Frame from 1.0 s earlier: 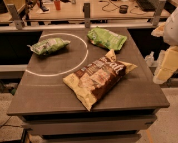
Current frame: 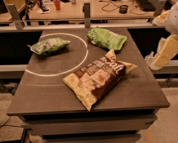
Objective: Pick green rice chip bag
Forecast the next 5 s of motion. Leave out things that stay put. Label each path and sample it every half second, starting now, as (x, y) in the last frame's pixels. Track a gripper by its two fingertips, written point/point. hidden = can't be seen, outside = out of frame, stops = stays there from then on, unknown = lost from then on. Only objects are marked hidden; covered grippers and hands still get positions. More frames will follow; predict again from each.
robot gripper: (154, 67)/(154, 22) (147, 60)/(152, 19) (143, 58)/(150, 21) (139, 58)/(149, 26) (136, 58)/(147, 30) (129, 55)/(143, 28) (122, 52)/(139, 26) (115, 48)/(133, 26) (109, 44)/(128, 28) (106, 46)/(123, 30) (104, 47)/(118, 33)

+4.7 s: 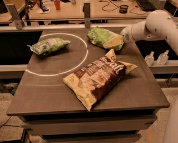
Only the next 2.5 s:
green rice chip bag: (106, 39) (105, 38) (104, 38) (103, 38) (103, 38) (100, 32)
robot gripper: (105, 46)/(122, 31) (104, 47)/(116, 34) (103, 47)/(113, 35) (103, 47)/(110, 36) (102, 47)/(108, 38) (103, 36)/(107, 27)

